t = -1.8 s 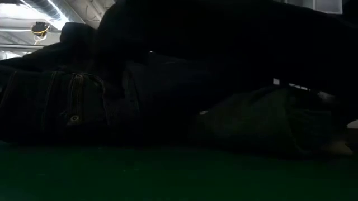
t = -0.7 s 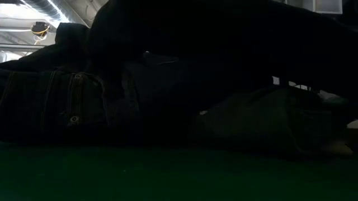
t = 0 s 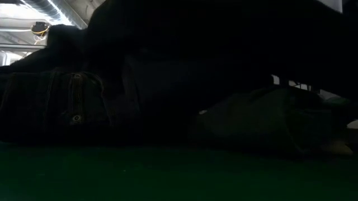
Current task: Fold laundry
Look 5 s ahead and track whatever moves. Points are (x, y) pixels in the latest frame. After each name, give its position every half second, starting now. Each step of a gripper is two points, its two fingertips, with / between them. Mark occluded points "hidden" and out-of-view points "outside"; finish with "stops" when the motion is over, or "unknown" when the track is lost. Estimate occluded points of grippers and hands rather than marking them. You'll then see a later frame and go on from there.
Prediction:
dark blue jeans: (164, 71) (171, 66) (177, 62) (182, 59) (183, 61) (184, 62) (187, 65) (187, 65) (188, 66) (188, 67) (189, 69)
left gripper: outside outside outside outside (148, 23)/(156, 22) (154, 27)/(162, 25) outside outside (182, 26)/(190, 22) (186, 29)/(194, 25) (192, 35)/(201, 30)

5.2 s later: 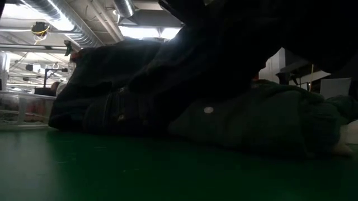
left gripper: (195, 37)/(204, 32) (195, 38)/(204, 34) (191, 43)/(200, 39) (183, 55)/(192, 53) (186, 64)/(194, 62) (191, 70)/(200, 68) (178, 68)/(188, 67) (173, 43)/(185, 39) (174, 11)/(180, 4) (139, 29)/(147, 17) (96, 70)/(109, 61)

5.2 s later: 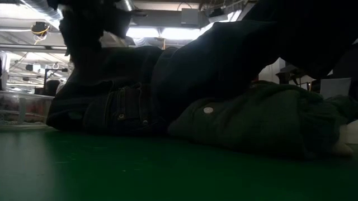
dark blue jeans: (189, 72) (189, 72) (189, 72) (186, 71) (167, 53) (144, 46) (125, 45) (106, 45) (133, 61) (160, 77) (173, 88)
left gripper: (78, 84)/(95, 75) (68, 112)/(96, 106) (80, 121)/(106, 114) (99, 121)/(111, 117) (103, 91)/(112, 89) (88, 59)/(96, 57) (59, 52)/(67, 50) (28, 50)/(36, 49) outside outside outside

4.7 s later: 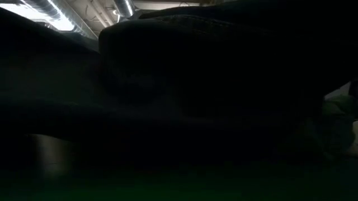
dark blue jeans: (171, 84) (175, 91) (179, 97) (182, 99) (182, 99) (182, 99) (182, 99) (182, 100) (181, 101) (177, 101) (170, 97)
left gripper: outside outside outside outside outside outside outside outside outside (169, 10)/(179, 4) (188, 25)/(198, 17)

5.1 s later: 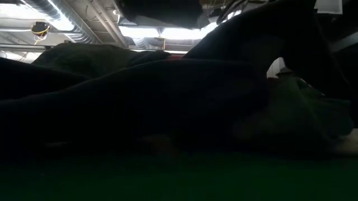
left gripper: (193, 29)/(202, 20) (215, 49)/(225, 39) (218, 59)/(225, 52) (215, 63)/(222, 59) (214, 65)/(220, 61) (212, 67)/(219, 63) (211, 67)/(218, 64) (211, 67)/(218, 64) (211, 67)/(218, 64) (211, 67)/(218, 64) (209, 54)/(216, 50)
right gripper: (266, 25)/(280, 25) (266, 27)/(280, 27) (270, 28)/(288, 28) (277, 29)/(301, 29) (293, 28)/(316, 29) (318, 26)/(337, 28) (321, 46)/(337, 50) (319, 73)/(333, 78) (288, 75)/(301, 83) (271, 73)/(280, 81) (262, 63)/(269, 70)

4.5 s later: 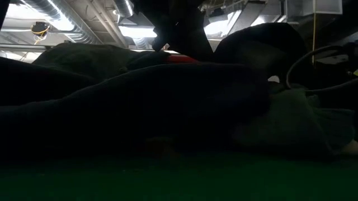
dark blue jeans: (166, 99) (167, 97) (168, 95) (168, 93) (162, 97) (157, 95) (137, 89) (154, 109) stops
left gripper: (211, 67)/(218, 64) (209, 54)/(216, 50) (207, 40)/(214, 36) (195, 24)/(204, 18) (159, 26)/(173, 20) (92, 142)/(120, 134) (64, 112)/(78, 103) (14, 27)/(34, 21) outside outside (0, 81)/(4, 73)
right gripper: (271, 73)/(280, 81) (262, 63)/(269, 70) (252, 53)/(258, 60) (243, 34)/(249, 40) (249, 11)/(256, 16) (294, 6)/(301, 10) (330, 4)/(337, 9) outside outside outside outside

